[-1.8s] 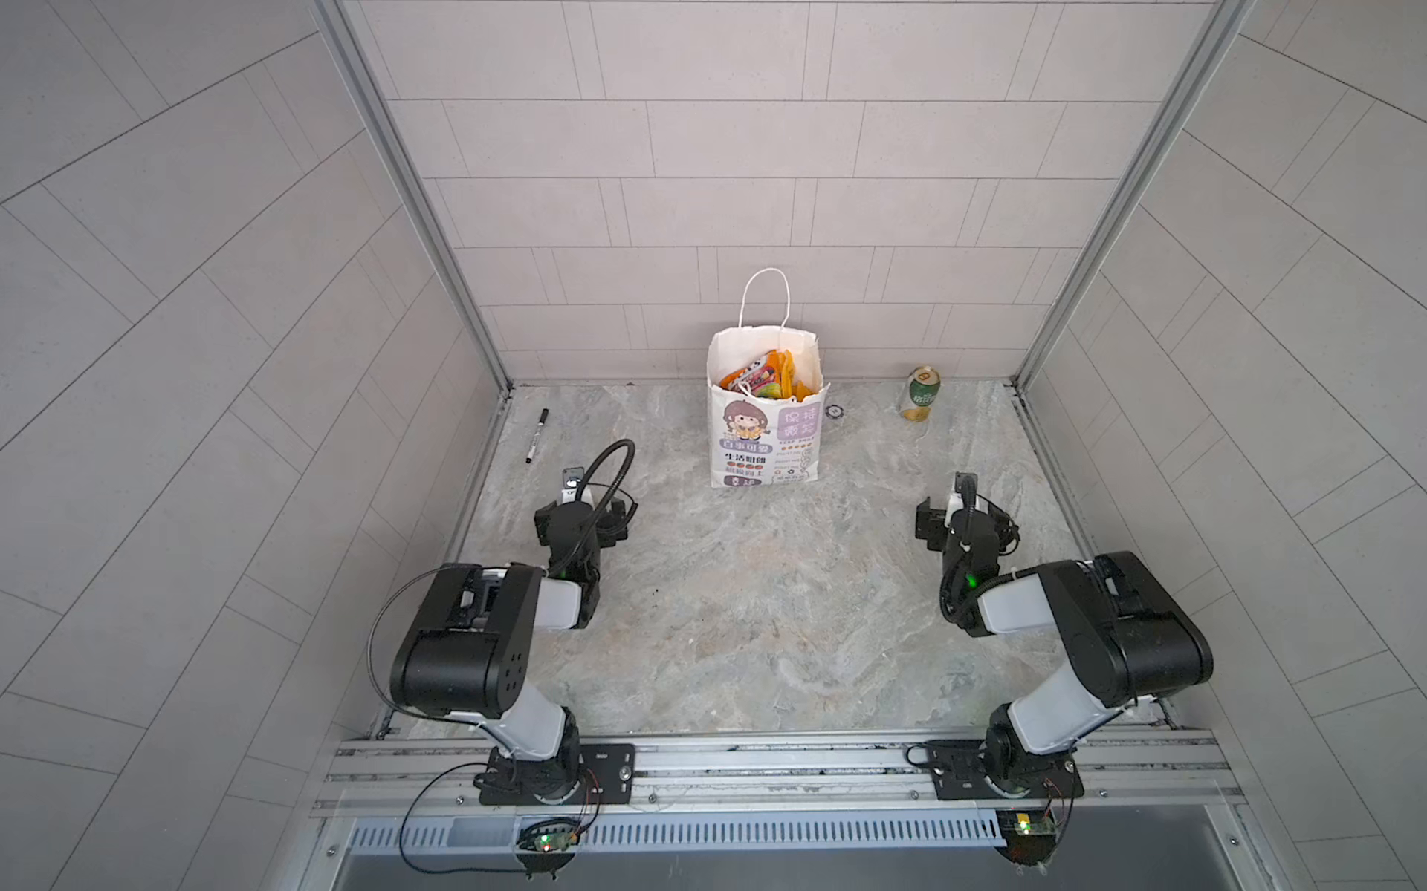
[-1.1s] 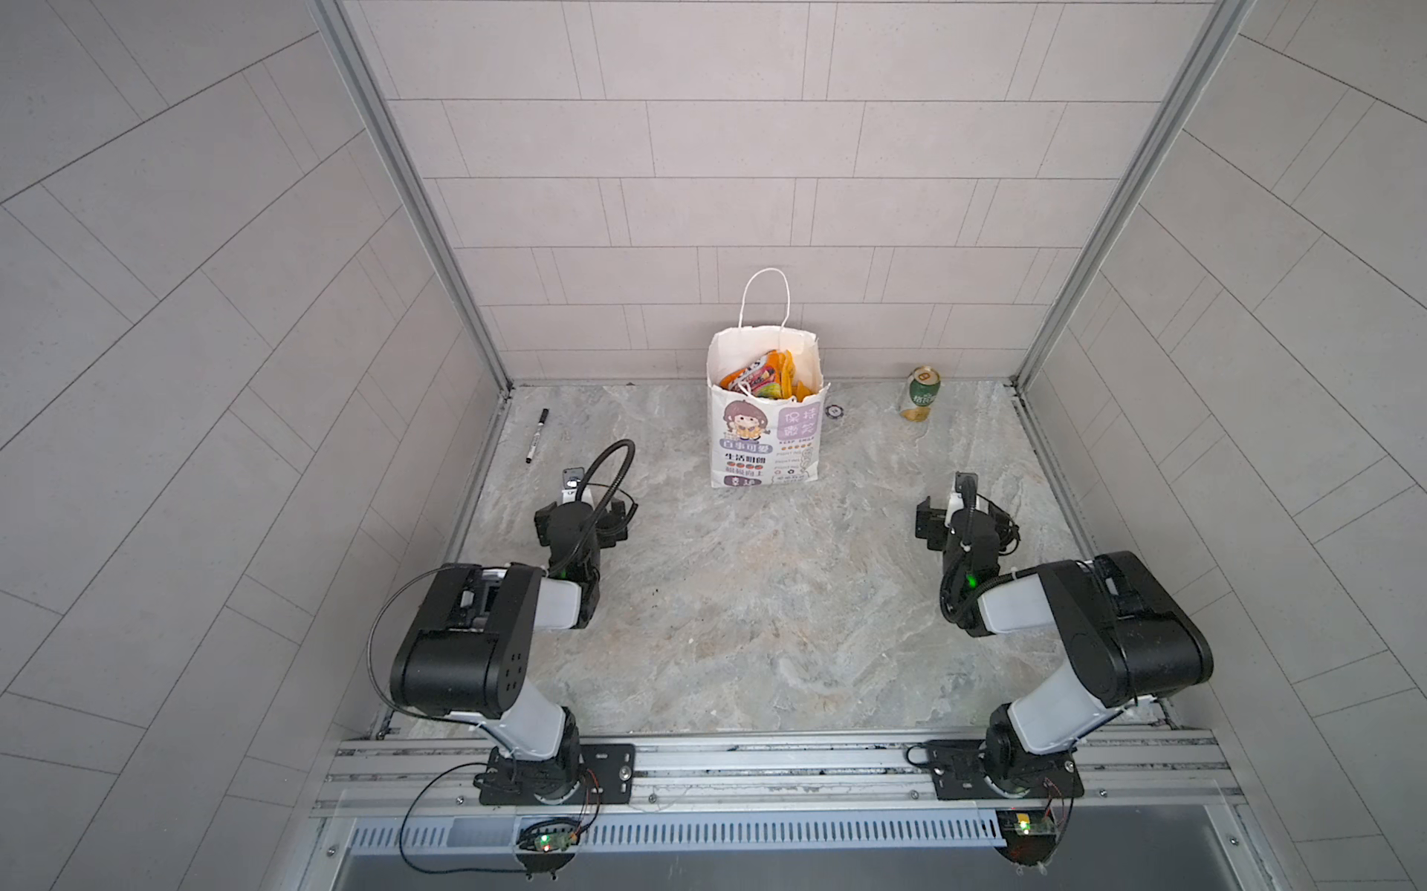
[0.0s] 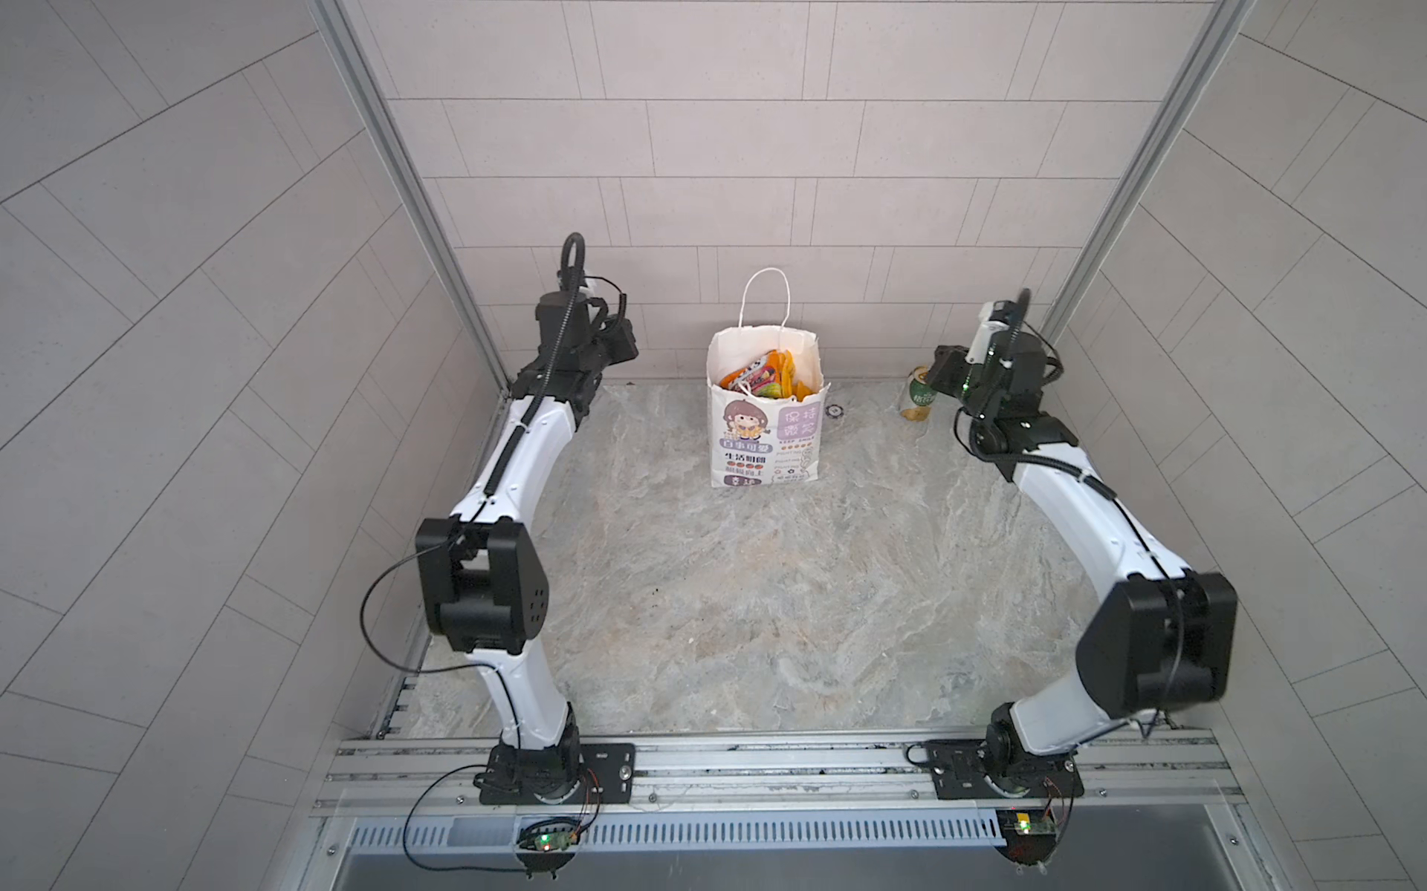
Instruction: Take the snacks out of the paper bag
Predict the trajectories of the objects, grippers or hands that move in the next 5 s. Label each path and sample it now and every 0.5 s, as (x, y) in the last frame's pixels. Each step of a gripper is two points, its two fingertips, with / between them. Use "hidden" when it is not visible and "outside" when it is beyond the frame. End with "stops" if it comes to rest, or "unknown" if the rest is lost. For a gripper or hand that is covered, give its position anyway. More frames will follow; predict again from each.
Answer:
white paper bag: (765, 405) (765, 405) (765, 405) (765, 405) (761, 413) (755, 425) (757, 446) (762, 468) (765, 481) stops
Fox's candy packet: (751, 379) (751, 379) (751, 379) (751, 379) (749, 388) (745, 402) (748, 422) (751, 444) (754, 457) stops
yellow snack pouch: (783, 379) (783, 379) (783, 379) (783, 379) (780, 388) (777, 404) (780, 426) (786, 449) (789, 463) stops
left gripper: (606, 325)/(627, 319) (644, 354)/(653, 345) (693, 372)/(691, 354) (706, 374)/(706, 361) (708, 388)/(708, 377) (701, 410)/(701, 401) (700, 439)/(699, 428) (700, 469)/(698, 456) (682, 457)/(687, 435) (694, 400)/(708, 384) (722, 401)/(737, 389)
right gripper: (930, 361)/(948, 347) (865, 374)/(876, 356) (821, 368)/(830, 354) (817, 368)/(821, 357) (813, 379)/(815, 371) (808, 399)/(810, 390) (814, 421)/(816, 411) (822, 443)/(824, 431) (862, 444)/(857, 421) (886, 494)/(865, 454) (880, 568)/(854, 526)

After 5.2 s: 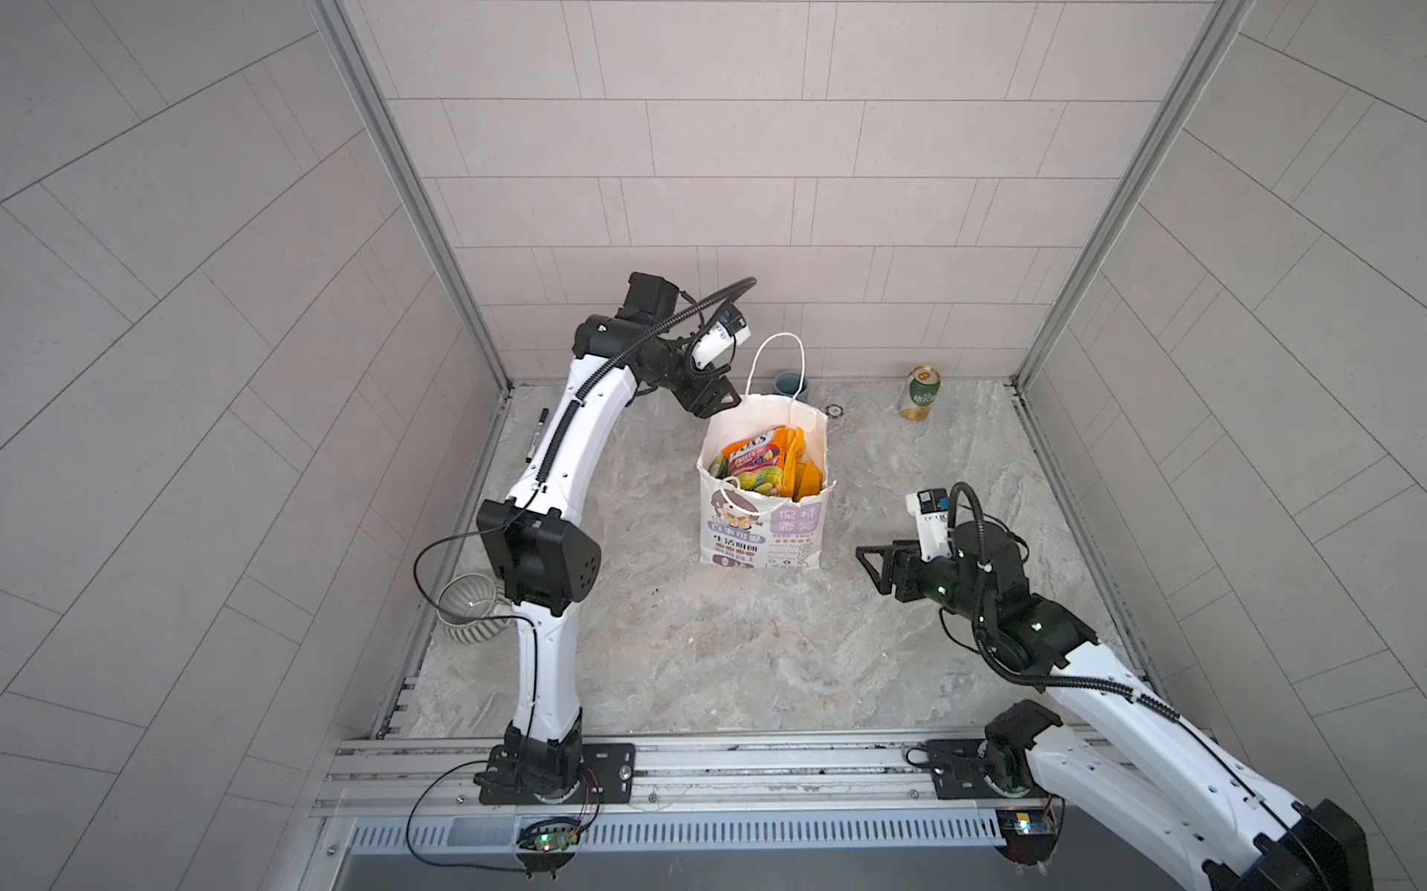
Fox's candy packet: (754, 457) (754, 457) (754, 462) (755, 471) (757, 469) (757, 476) (756, 496) stops
left gripper: (727, 412)/(742, 399) (732, 425)/(744, 413) (735, 430)/(745, 420) (737, 430)/(746, 422) (736, 422)/(744, 417) (727, 430)/(734, 426) (718, 457)/(725, 453) (718, 463)/(725, 459) stops
right gripper: (881, 590)/(856, 550) (878, 593)/(853, 553) (854, 589)/(836, 559) (816, 580)/(809, 567) (802, 555)/(799, 548) (814, 531)/(814, 519) (824, 527)/(825, 504) (805, 519)/(803, 495) (786, 511)/(780, 485) (774, 505)/(766, 480) (771, 495)/(767, 481)

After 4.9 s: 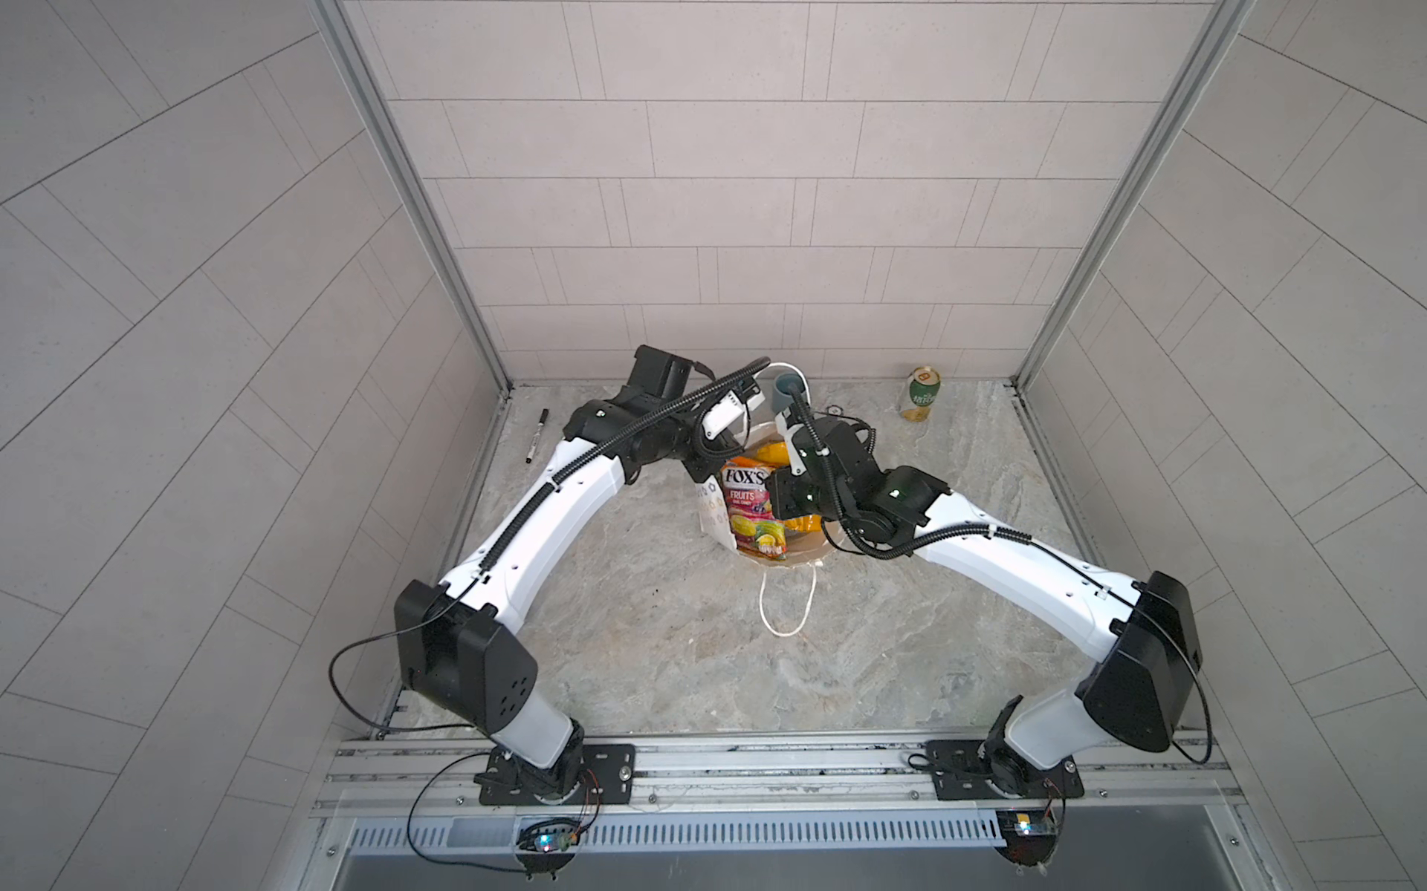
Fox's candy packet: (754, 506) (756, 506) (792, 488) (828, 476) (899, 462) (932, 474) (901, 459) (935, 487) (963, 495) (976, 487) (982, 483)
right gripper: (771, 497)/(767, 481) (769, 488)/(767, 481) (805, 470)/(803, 463) (845, 457)/(843, 450) (920, 446)/(920, 440) (946, 456)/(946, 449) (916, 441)/(916, 434) (943, 457)/(944, 451) (968, 466)/(972, 461) (992, 445)/(1004, 445) (981, 463)/(995, 468)

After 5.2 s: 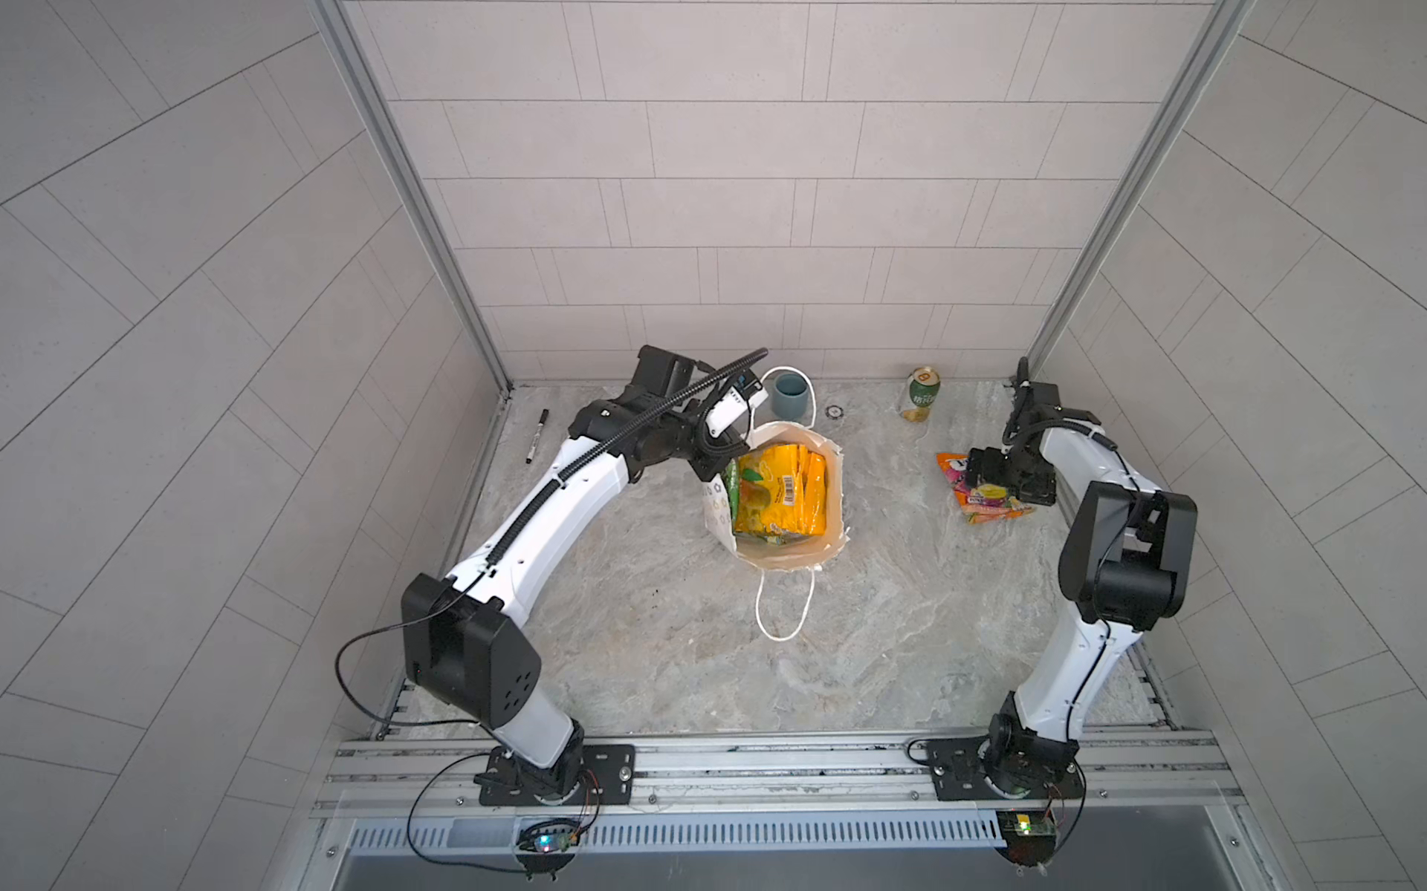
right gripper: (968, 481)/(981, 488) (963, 477)/(978, 485) (958, 474)/(975, 482) (945, 480)/(950, 474) (925, 494)/(909, 461) (833, 525)/(819, 496) (803, 528)/(792, 501) (793, 522)/(785, 495) (782, 516)/(777, 489) (774, 510)/(771, 486) (774, 506)/(771, 490)

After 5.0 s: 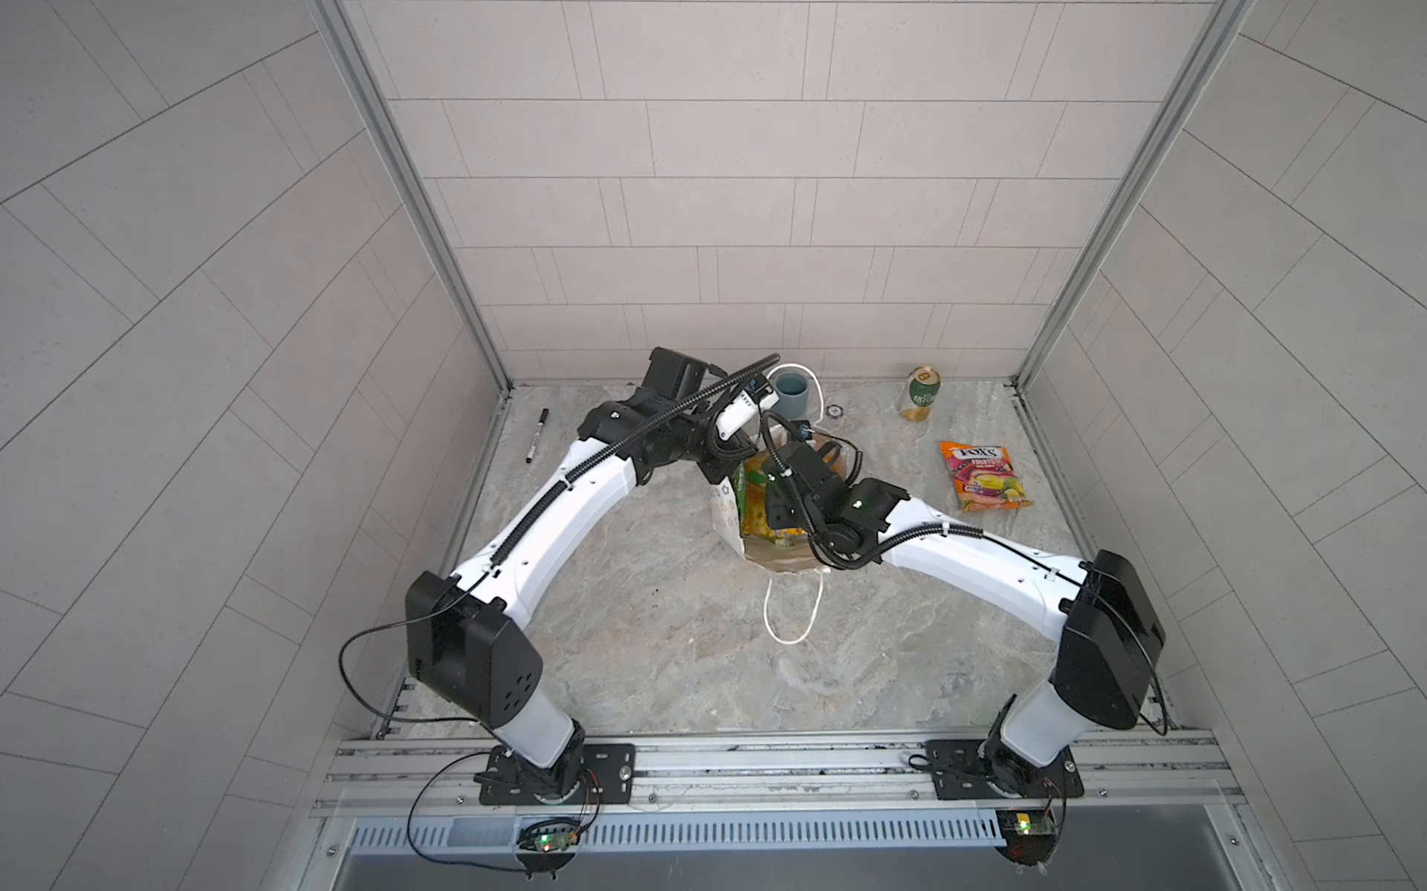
yellow snack pouch: (778, 497) (778, 497) (779, 495) (789, 492) (853, 466) (948, 425) (957, 445) (938, 478) (924, 472) stops
right gripper: (774, 506)/(771, 490) (774, 503)/(771, 495) (784, 499)/(782, 490) (803, 493)/(802, 485) (868, 465)/(868, 457) (963, 423)/(963, 414) (973, 439)/(973, 433) (947, 466)/(947, 459) (930, 458)/(931, 451) (918, 457)/(920, 450) (919, 457)/(921, 450)

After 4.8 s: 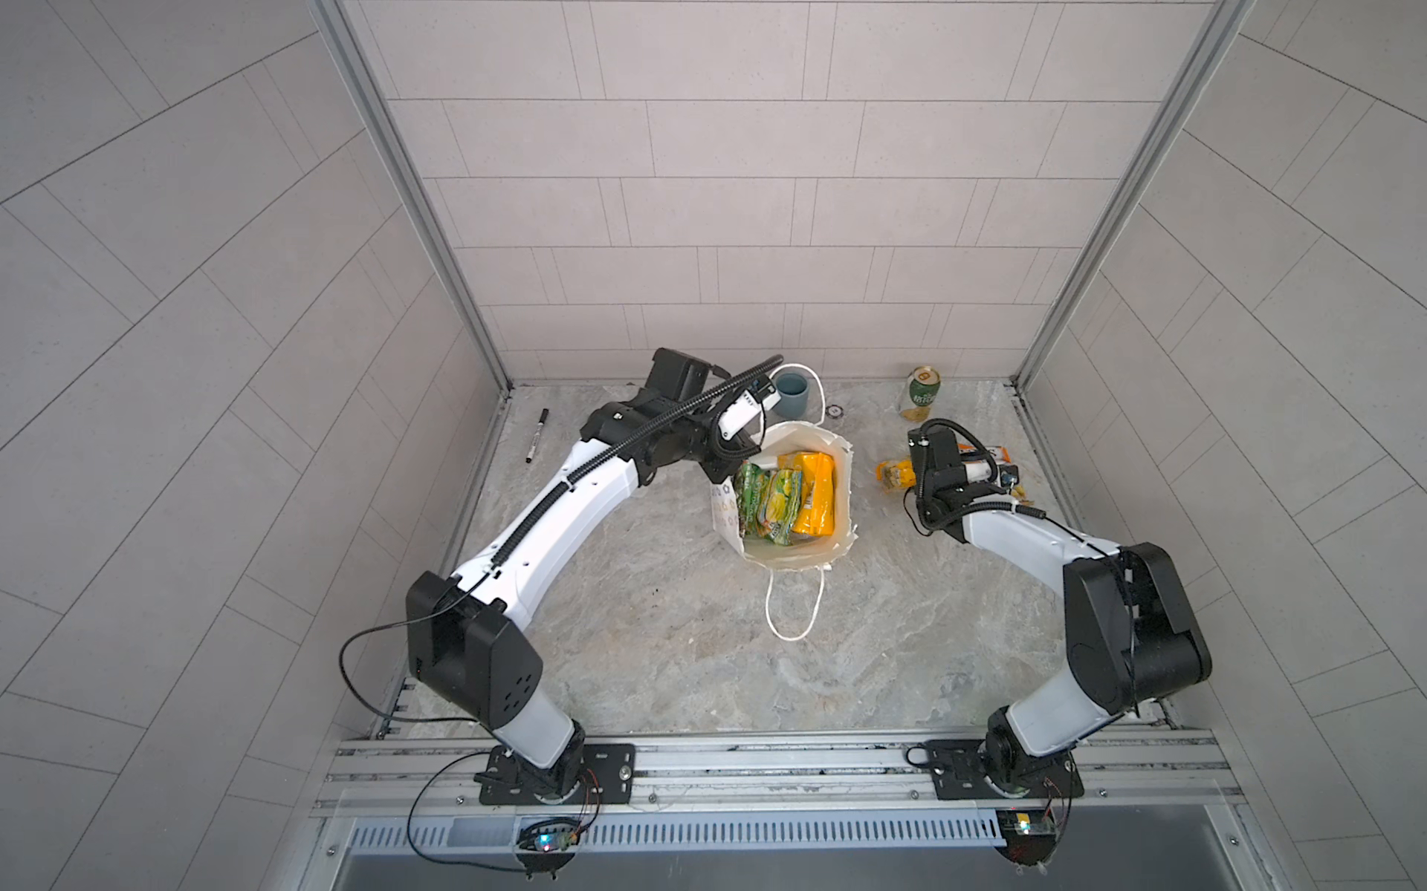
right gripper: (914, 457)/(916, 450) (925, 457)/(928, 450) (928, 457)/(930, 450) (926, 453)/(928, 446) (927, 452)/(929, 446) (924, 454)/(928, 446) (926, 465)/(931, 456) (929, 477)/(936, 468) (941, 478)/(948, 468) (954, 476)/(962, 466) (967, 475)/(976, 464)

